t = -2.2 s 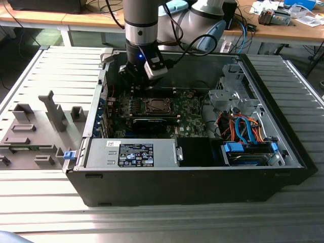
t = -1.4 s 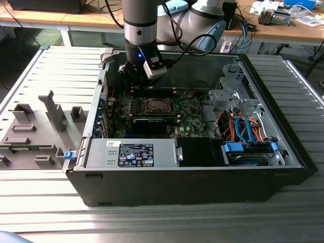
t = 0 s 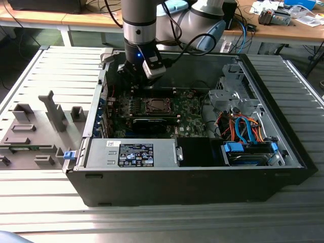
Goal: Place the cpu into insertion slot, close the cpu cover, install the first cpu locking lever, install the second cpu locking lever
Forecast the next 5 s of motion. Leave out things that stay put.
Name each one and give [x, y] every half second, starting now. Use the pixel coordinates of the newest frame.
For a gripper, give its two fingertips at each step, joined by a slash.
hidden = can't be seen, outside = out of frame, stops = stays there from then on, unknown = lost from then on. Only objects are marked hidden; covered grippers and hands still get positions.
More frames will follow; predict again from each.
gripper: [142, 95]/[142, 95] [141, 95]/[141, 95] [140, 93]/[140, 93] [138, 92]/[138, 92] [137, 90]/[137, 90] [136, 89]/[136, 89] [136, 88]/[136, 88] [136, 87]/[136, 87] [137, 86]/[137, 86] stops

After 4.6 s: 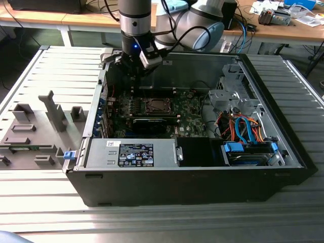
metal cpu locking lever: [143, 91] [144, 90] [145, 90] [145, 90] [145, 90] [146, 90] [147, 90] [152, 92] [155, 93] stops
gripper: [139, 86]/[138, 86] [140, 86]/[140, 86] [141, 86]/[141, 86] [142, 86]/[142, 86] [143, 86]/[143, 86] [144, 86]/[143, 86] [144, 86]/[144, 86] [145, 86]/[145, 86] stops

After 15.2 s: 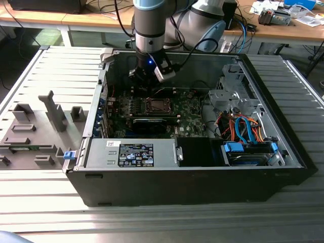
gripper: [149, 96]/[149, 96] [149, 97]/[149, 97] [149, 97]/[149, 97] [150, 98]/[149, 98] [151, 99]/[151, 99] [152, 99]/[152, 99] [152, 98]/[151, 98] [153, 98]/[153, 98] [154, 98]/[154, 98] [156, 98]/[156, 98] [159, 98]/[159, 98]

